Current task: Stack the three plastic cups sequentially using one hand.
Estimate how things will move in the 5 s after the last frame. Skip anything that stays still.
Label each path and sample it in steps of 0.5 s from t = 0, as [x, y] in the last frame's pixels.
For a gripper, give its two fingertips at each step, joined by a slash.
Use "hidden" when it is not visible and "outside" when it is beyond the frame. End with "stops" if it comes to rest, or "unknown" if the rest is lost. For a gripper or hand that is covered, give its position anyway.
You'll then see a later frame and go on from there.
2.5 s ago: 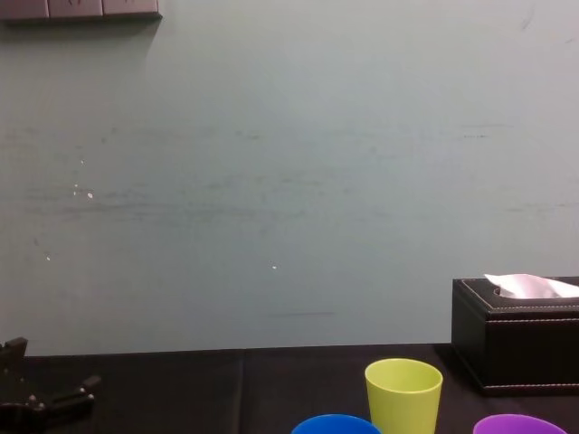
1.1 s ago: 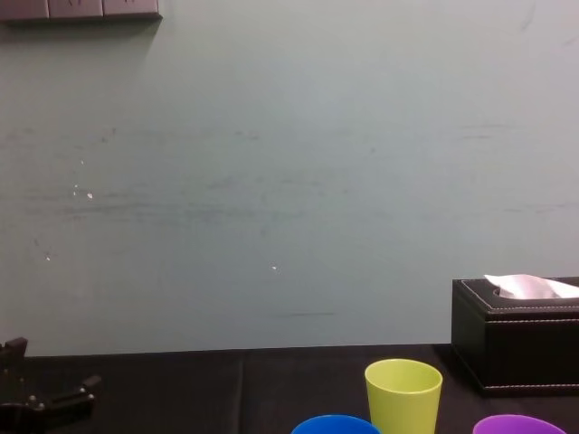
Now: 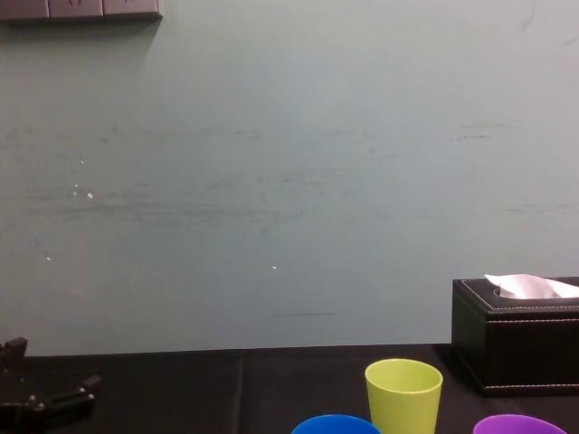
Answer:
purple plastic cup: [519, 427] [519, 427] [516, 426] [523, 423] [532, 390] [465, 336] [393, 327] [360, 346] [348, 359] [336, 373] [332, 379]
right gripper: outside outside outside outside [503, 394]/[552, 368] [430, 327]/[481, 304] [358, 319]/[409, 294] [326, 339]/[375, 313] [314, 356]/[363, 328] [303, 373]/[351, 343] [299, 386]/[347, 355]

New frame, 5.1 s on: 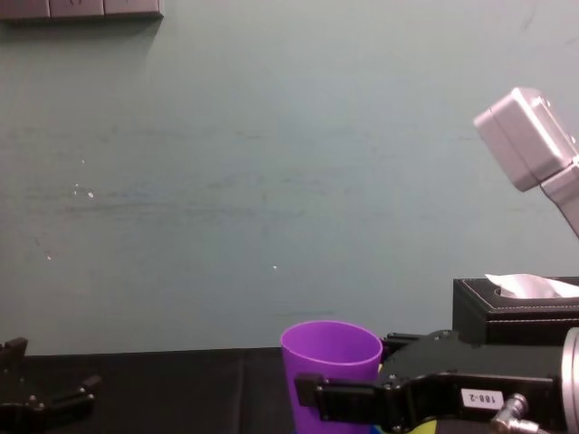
purple plastic cup: [331, 381] [335, 385] [336, 401] [337, 416] stops
right gripper: [299, 389]/[346, 358] [302, 397]/[350, 365] [299, 399]/[355, 360] [296, 402]/[360, 355] [344, 365]/[410, 326] [408, 372]/[471, 337] [434, 420]/[497, 383] [411, 432]/[471, 406] [398, 432]/[459, 408] [380, 428]/[440, 394] [371, 424]/[427, 388]

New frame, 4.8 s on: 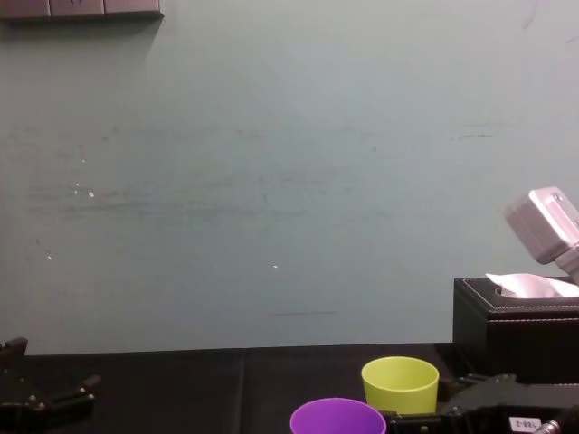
yellow-green plastic cup: [400, 396] [399, 395] [398, 395] [397, 395] [396, 394] [398, 392] [412, 369] [398, 325] [369, 315] [341, 335] [333, 353]
right gripper: [373, 425]/[431, 391] [368, 422]/[423, 386] [366, 420]/[417, 383] [368, 417]/[414, 385] [370, 414]/[411, 387] [372, 408]/[412, 383] [385, 368]/[426, 345] [371, 322]/[414, 298] [340, 314]/[385, 286] [312, 335]/[357, 304] [302, 354]/[348, 322]

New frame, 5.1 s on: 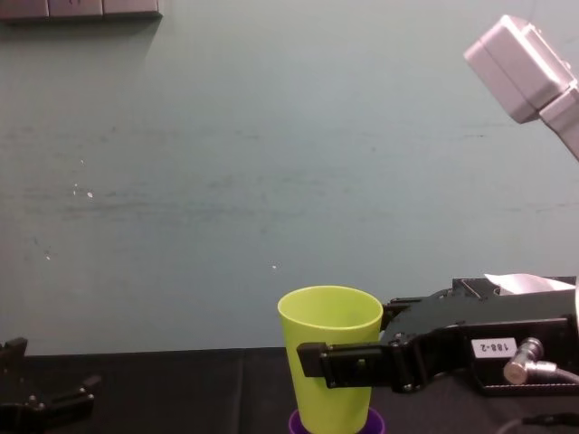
yellow-green plastic cup: [331, 357] [333, 366] [334, 373] [335, 382] [337, 412] stops
right gripper: [300, 359]/[346, 326] [303, 372]/[348, 338] [304, 382]/[350, 348] [300, 385]/[356, 344] [298, 387]/[363, 340] [309, 372]/[374, 325] [382, 368]/[443, 323] [454, 364]/[513, 321] [481, 400]/[541, 357] stops

